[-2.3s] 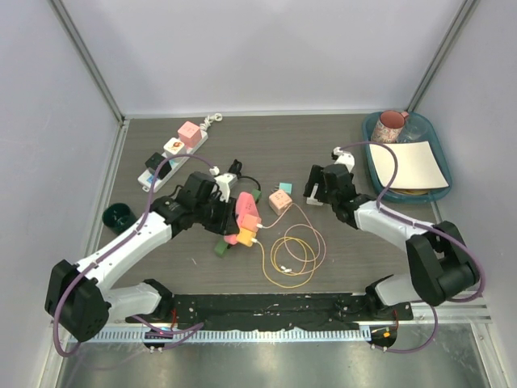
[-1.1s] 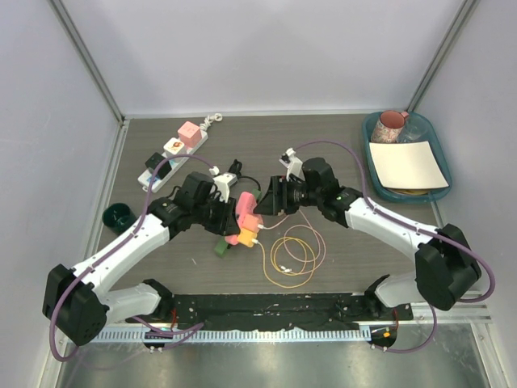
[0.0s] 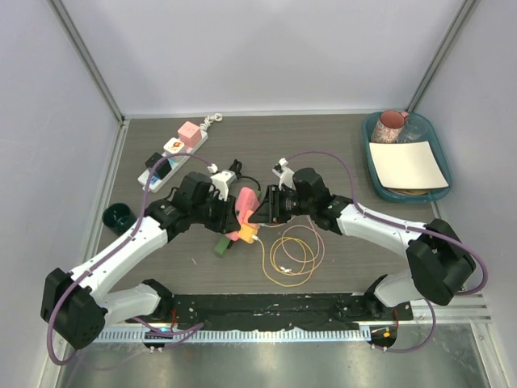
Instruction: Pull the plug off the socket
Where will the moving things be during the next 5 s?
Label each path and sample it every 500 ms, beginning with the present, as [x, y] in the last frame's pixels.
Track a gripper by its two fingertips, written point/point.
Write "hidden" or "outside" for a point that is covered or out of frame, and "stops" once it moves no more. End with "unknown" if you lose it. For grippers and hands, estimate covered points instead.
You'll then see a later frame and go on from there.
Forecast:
pink triangular socket: [244, 213] [246, 210] [225, 209] [230, 205] [240, 206] [242, 206] [240, 206] [238, 205] stops
small pink charger plug: [253, 218] [254, 217] [273, 219] [302, 188] [310, 179] [297, 172] [297, 169] hidden [297, 169] stops
yellow charger plug: [247, 234] [249, 232] [231, 227] [234, 224] [244, 228] [246, 229] [244, 228] stops
robot's left gripper: [231, 223]/[238, 226] [232, 221]/[239, 224] [214, 220]/[222, 222] [218, 217]/[226, 219] [228, 218]/[235, 221] [230, 219]/[236, 222] [228, 219]/[235, 222] stops
robot's right gripper: [251, 219]/[256, 219] [254, 217]/[259, 217] [271, 219]/[276, 220] [299, 188]/[306, 189] [307, 179]/[313, 180] [291, 170]/[300, 172] [304, 154]/[325, 160] [273, 179]/[293, 173] [260, 208]/[278, 207] [243, 223]/[258, 224] [238, 227]/[249, 227]

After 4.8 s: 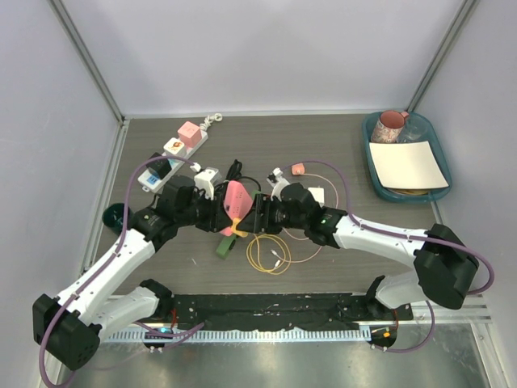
pink triangular socket: [235, 206] [234, 206] [235, 207] [238, 204] [239, 203] [226, 204] [224, 202] [226, 204] [227, 202] stops
yellow charger plug: [241, 228] [240, 228] [241, 229] [243, 226] [245, 225] [256, 225] [273, 216] hidden hidden [328, 159] [330, 162]
robot's left gripper: [225, 219]/[232, 221] [225, 219]/[232, 221] [224, 220]/[231, 222] [225, 217]/[232, 219] [227, 216]/[234, 218] [211, 216]/[219, 218] [211, 214]/[219, 216] [214, 216]/[222, 218] stops
robot's right gripper: [237, 227]/[250, 227] [236, 226]/[245, 226] [238, 226]/[244, 226] [241, 223]/[247, 223] [243, 222]/[250, 221] [254, 224]/[261, 222] [269, 215]/[276, 214] [336, 158]/[345, 160] [345, 128]/[352, 130] [324, 154]/[330, 156] [321, 154]/[337, 160]

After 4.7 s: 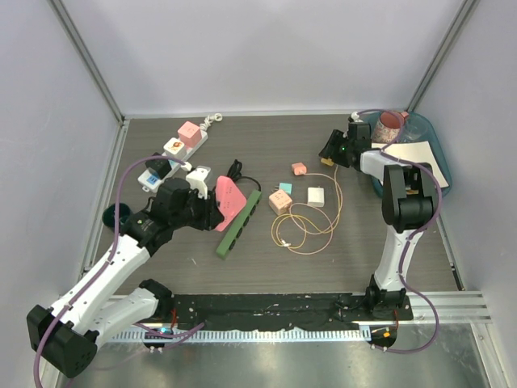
pink triangular socket: [229, 202] [233, 203] [249, 211] [262, 219] [266, 223] [282, 212] [335, 204] [376, 210] [378, 215] [369, 218] [370, 225]
robot's left gripper: [215, 214]/[223, 217] [219, 215]/[226, 218] [236, 222]/[241, 225] [248, 228]/[251, 232] [250, 232]/[253, 236] [244, 222]/[256, 232] [238, 219]/[253, 230] stops
robot's right gripper: [320, 155]/[333, 160] [329, 134]/[349, 141] [289, 178]/[300, 173] [267, 208]/[270, 197] [268, 211]/[268, 208] [285, 201]/[288, 197] [348, 193]/[356, 196] [379, 200]/[388, 205] [384, 209]/[390, 216] [377, 212]/[380, 220] [383, 227]/[387, 241]

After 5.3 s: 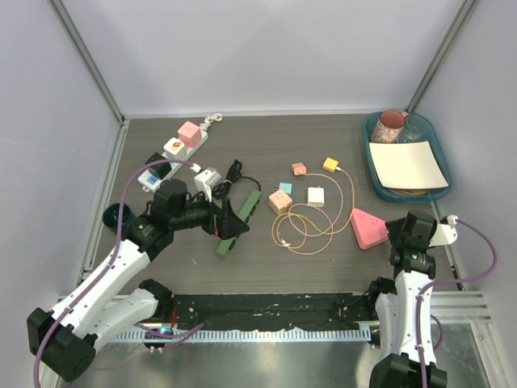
white power strip: [173, 160] [173, 160] [173, 160] [173, 160] [173, 160] [174, 160] [179, 162] [193, 173] [202, 180] [203, 179] [203, 184]
pink cube adapter: [189, 133] [189, 133] [189, 133] [189, 133] [189, 133] [189, 134] [191, 133] [207, 146] [216, 155] [214, 156] [213, 162]
white cube adapter with picture: [174, 149] [174, 149] [174, 149] [174, 149] [174, 149] [175, 149] [180, 150] [193, 162] [201, 174] [200, 180] [199, 185]
black cube adapter: [158, 165] [158, 165] [158, 165] [158, 165] [158, 165] [159, 166] [167, 168] [178, 180] [185, 195] [185, 201] [184, 206]
robot's left gripper: [231, 217]/[249, 226] [207, 193]/[233, 199] [171, 132]/[201, 130] [166, 134]/[192, 131] [178, 130]/[203, 132] [180, 131]/[204, 134] [186, 131]/[201, 133] [200, 141]/[216, 144] [206, 145]/[222, 150] [207, 154]/[223, 162] [207, 157]/[223, 164]
robot's right gripper: [392, 223]/[399, 239] [376, 194]/[386, 207] [316, 195]/[335, 200] [318, 197]/[336, 198] [317, 198]/[336, 202] [318, 197]/[337, 201] [317, 197]/[336, 200] [311, 182]/[327, 189] [278, 139]/[290, 148] [240, 139]/[250, 146] [227, 150]/[237, 156]

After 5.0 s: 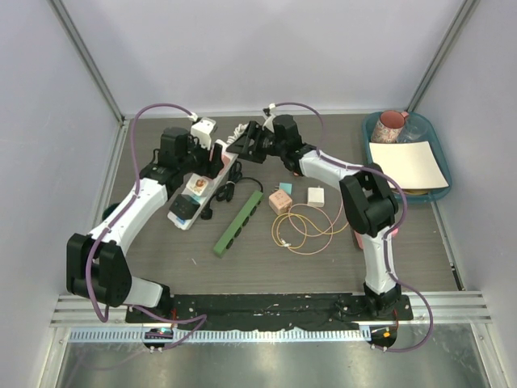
white power strip: [203, 184] [202, 184] [202, 185] [202, 187] [203, 188] [204, 189] [206, 190] [208, 183] [212, 177] [215, 176] [216, 176]
pink cube adapter: [213, 162] [213, 162] [212, 162] [212, 162] [211, 162] [205, 154] [201, 143] [187, 157] [171, 179] [163, 192] [163, 194]
white cube adapter with picture: [199, 186] [198, 186] [198, 185] [198, 183] [198, 182] [200, 181] [202, 180] [207, 173] [212, 168] stops
black cube adapter: [184, 207] [184, 207] [184, 207] [184, 206] [184, 205] [185, 203] [186, 202] [191, 193] [195, 187] stops
robot's left gripper: [207, 157]/[223, 164] [206, 156]/[223, 163] [203, 155]/[220, 163] [201, 156]/[218, 163] [204, 155]/[220, 161] [201, 154]/[217, 160] [186, 129]/[204, 135] [176, 152]/[196, 154] [151, 187]/[170, 184] stops
robot's right gripper: [226, 151]/[237, 157] [224, 151]/[229, 155] [223, 150]/[228, 153] [223, 151]/[228, 154] [227, 152]/[232, 155] [226, 151]/[231, 154] [235, 157]/[240, 161] [231, 145]/[235, 149] [246, 143]/[249, 147] stops

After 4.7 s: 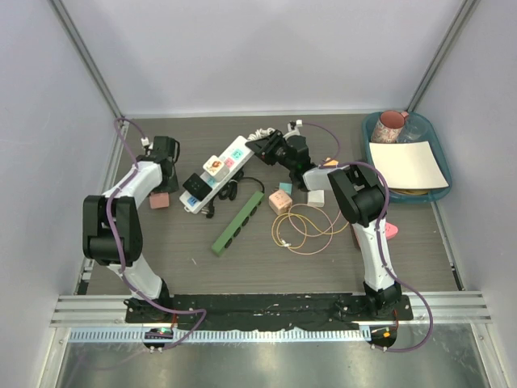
white power strip: [217, 175] [216, 176] [212, 183] [208, 192] [205, 199] stops
pink cube adapter: [159, 198] [171, 188] [181, 182] [183, 184] [183, 188] hidden hidden hidden hidden hidden [183, 188]
white cube adapter with picture: [216, 168] [214, 170] [211, 176] [206, 185] [202, 191] hidden hidden hidden hidden hidden [195, 183]
black cube adapter: [197, 187] [196, 189] [194, 197] [190, 209] [187, 217] [187, 218] [188, 219] [187, 222] [187, 223] [188, 222] [187, 218]
robot's left gripper: [149, 194]/[167, 192] [142, 174]/[170, 168] [167, 154]/[194, 154] [193, 172]/[218, 179] [187, 182]/[213, 190] [192, 188]/[215, 196] [198, 192]/[211, 197] [196, 194]/[212, 199] [194, 195]/[210, 200] [189, 184]/[206, 189] [185, 177]/[202, 181]
robot's right gripper: [246, 145]/[250, 150] [245, 147]/[249, 151] [241, 151]/[245, 154] [232, 159]/[236, 162] [229, 164]/[233, 168] [229, 166]/[233, 169] [229, 166]/[233, 169] [231, 167]/[236, 170] [234, 171]/[238, 174] [235, 171]/[239, 174] [230, 164]/[234, 167]

